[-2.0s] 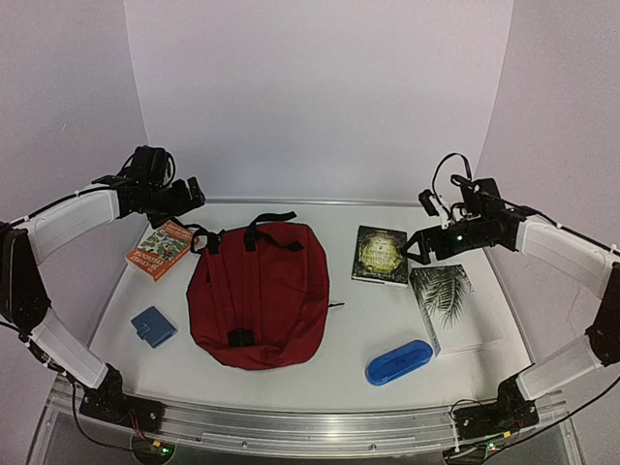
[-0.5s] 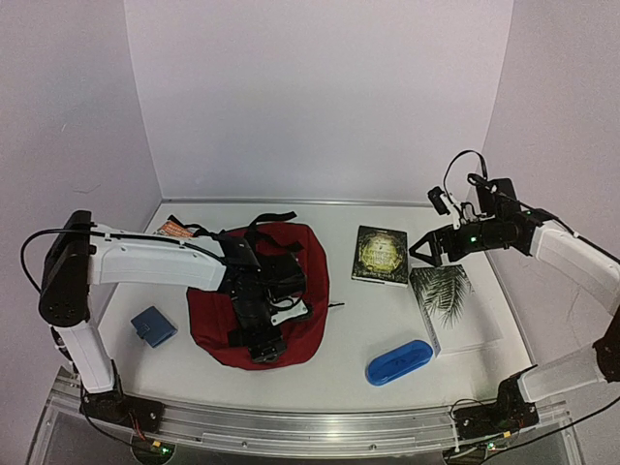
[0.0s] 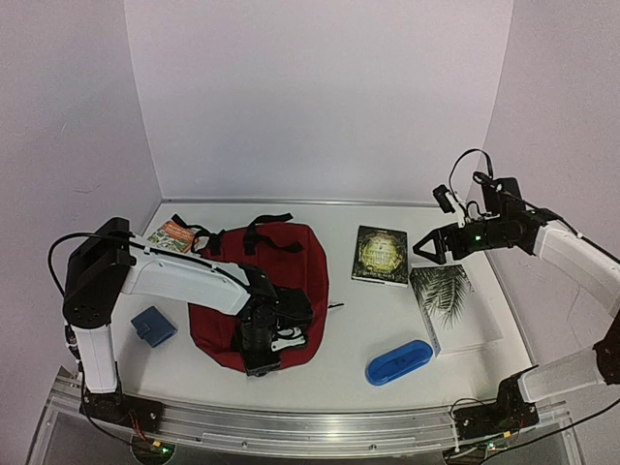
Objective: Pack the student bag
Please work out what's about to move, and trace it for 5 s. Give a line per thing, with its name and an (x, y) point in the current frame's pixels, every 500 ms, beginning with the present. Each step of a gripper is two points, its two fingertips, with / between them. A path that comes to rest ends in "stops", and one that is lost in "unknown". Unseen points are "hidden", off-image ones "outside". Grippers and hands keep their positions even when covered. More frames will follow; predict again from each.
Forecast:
red backpack: (259, 295) (267, 258) (302, 214) (302, 214) (285, 237) (270, 258) (263, 277) (261, 283) (256, 281) stops
robot's left gripper: (254, 356)/(260, 376) (265, 263)/(266, 264) (260, 126)/(261, 126) (296, 144)/(297, 144) (189, 223)/(190, 222) (215, 251)/(250, 237) (181, 236)/(217, 222) (184, 278)/(212, 271) (216, 306)/(236, 305) (175, 259)/(208, 246) (182, 282)/(213, 271)
robot's right gripper: (415, 248)/(438, 239) (416, 247)/(438, 238) (417, 246)/(440, 237) (421, 243)/(444, 235) (420, 243)/(443, 235) (417, 245)/(437, 237) (375, 272)/(394, 261) (336, 306)/(355, 293) (313, 304)/(333, 295) (320, 298)/(343, 287) (320, 305)/(342, 297)

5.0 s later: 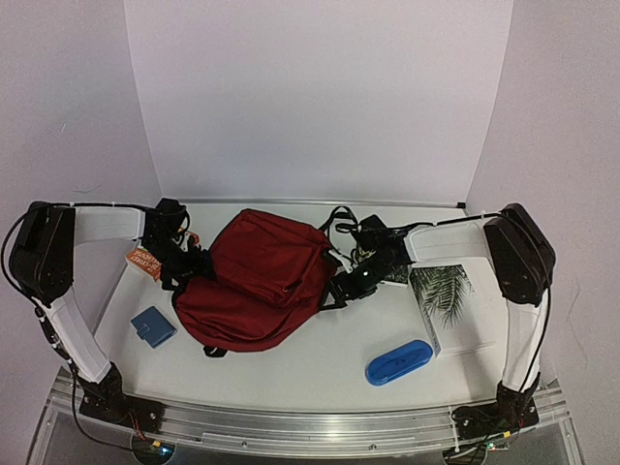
red backpack: (254, 282) (274, 296) (275, 286) (277, 288) (277, 286) (277, 285) (277, 283) (278, 281) (283, 277) stops
robot's left gripper: (187, 289)/(216, 279) (228, 321)/(252, 320) (249, 316)/(282, 313) (205, 263)/(237, 248) (199, 285)/(227, 278) (218, 295)/(234, 293) (215, 292)/(237, 293) (226, 301)/(247, 303) (203, 304)/(216, 305) (215, 304)/(242, 306) (217, 306)/(241, 309)
robot's right gripper: (319, 307)/(341, 298) (308, 288)/(331, 280) (292, 250)/(315, 242) (312, 236)/(337, 224) (322, 304)/(345, 289) (316, 304)/(339, 290) (315, 299)/(339, 285) (317, 297)/(340, 283) (322, 290)/(345, 277) stops

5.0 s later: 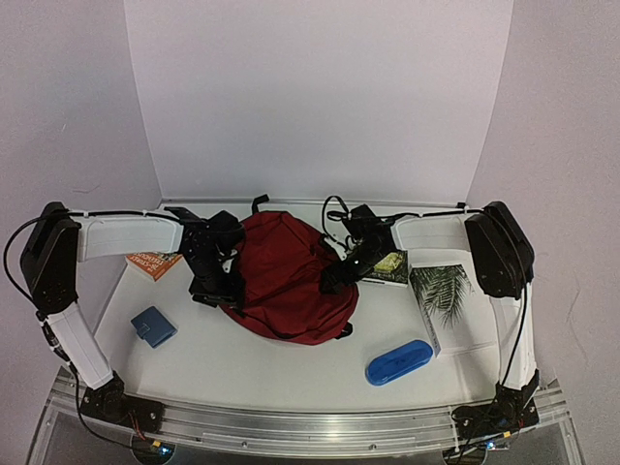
red backpack: (283, 277) (283, 277) (284, 277) (285, 276) (286, 275) (287, 276) (287, 276) (284, 274) (277, 266) (274, 263) (275, 261)
dark book with gold emblem: (381, 256) (381, 256) (381, 256) (382, 255) (383, 254) (383, 254) (383, 254) (384, 250) (384, 246) stops
robot's left gripper: (217, 306)/(241, 309) (188, 308)/(209, 310) (222, 309)/(239, 310) (221, 304)/(222, 304) (232, 299)/(232, 299) (244, 301)/(244, 300) (249, 298)/(250, 298) (241, 301)/(242, 301) (238, 308)/(238, 308) (250, 309)/(250, 309) (251, 299)/(254, 298)
robot's right gripper: (322, 290)/(345, 277) (324, 290)/(347, 277) (325, 289)/(347, 277) (327, 289)/(348, 276) (328, 285)/(349, 272) (328, 268)/(348, 254) (308, 332)/(323, 310) (323, 320)/(323, 320) (325, 293)/(326, 291) (315, 290)/(332, 271) (286, 325)/(298, 311)

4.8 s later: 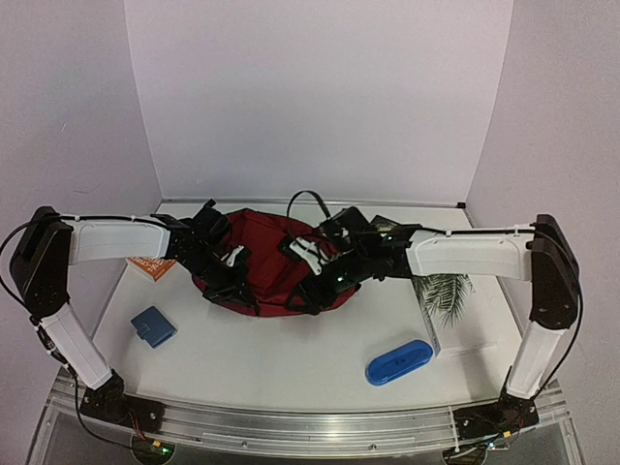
robot's left gripper: (254, 304)/(255, 304) (226, 305)/(243, 301) (219, 308)/(238, 304) (222, 306)/(241, 302) (222, 308)/(241, 304) (224, 307)/(243, 302) (234, 299)/(257, 294) (235, 292)/(262, 288) (239, 296)/(251, 294) (227, 302)/(228, 302) (236, 281)/(257, 292)
robot's right gripper: (286, 306)/(300, 289) (309, 308)/(323, 297) (310, 306)/(325, 295) (291, 302)/(306, 292) (288, 296)/(302, 289) (293, 293)/(295, 292) (286, 298)/(286, 298) (283, 305)/(286, 303) (284, 306)/(284, 306) (300, 307)/(300, 307) (295, 308)/(295, 308)

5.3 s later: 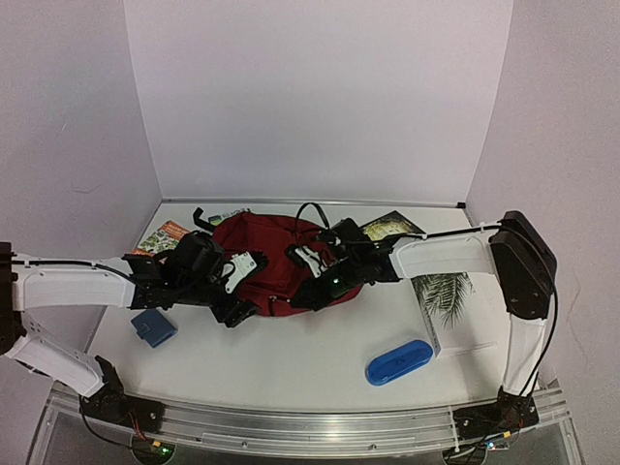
red backpack: (282, 264) (280, 264) (281, 264) (281, 264) (278, 266) (275, 268) (272, 271) (278, 274) (283, 278) (286, 282) (282, 286)
robot's left gripper: (242, 284)/(258, 310) (259, 301)/(263, 311) (242, 294)/(246, 302) (268, 283)/(277, 311) (280, 299)/(280, 302) (247, 290)/(252, 301) (288, 295)/(299, 327) (292, 318)/(293, 319) (273, 312)/(274, 313) (246, 293)/(261, 321) (280, 313)/(291, 345)
robot's right gripper: (292, 304)/(292, 304) (291, 305)/(291, 305) (312, 300)/(312, 300) (308, 300)/(308, 300) (313, 301)/(313, 301) (347, 281)/(347, 281) (328, 303)/(328, 303) (334, 296)/(334, 296) (373, 277)/(373, 277) (357, 312)/(357, 312) (326, 308)/(326, 308)

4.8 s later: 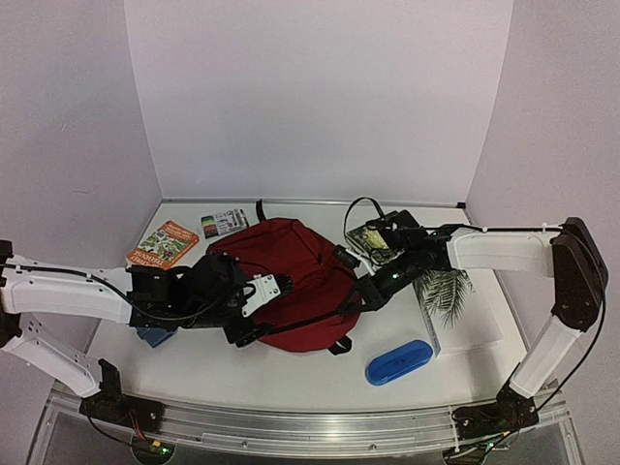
red backpack: (284, 286) (279, 286) (273, 285) (268, 292) (265, 295) (264, 294) (274, 288) (273, 300) stops
robot's left gripper: (258, 295)/(272, 327) (288, 324)/(290, 329) (251, 300)/(257, 312) (278, 302)/(289, 332) (288, 329)/(288, 330) (273, 325)/(273, 326) (263, 320)/(267, 328) (281, 303)/(297, 335) (296, 319)/(310, 344) (297, 316)/(316, 349) (303, 347)/(304, 350)
robot's right gripper: (340, 311)/(340, 311) (326, 309)/(326, 309) (353, 287)/(353, 287) (325, 301)/(325, 301) (327, 299)/(327, 299) (337, 292)/(337, 292) (338, 280)/(338, 280) (329, 293)/(329, 293) (334, 304)/(334, 304) (341, 320)/(341, 320) (349, 323)/(349, 323)

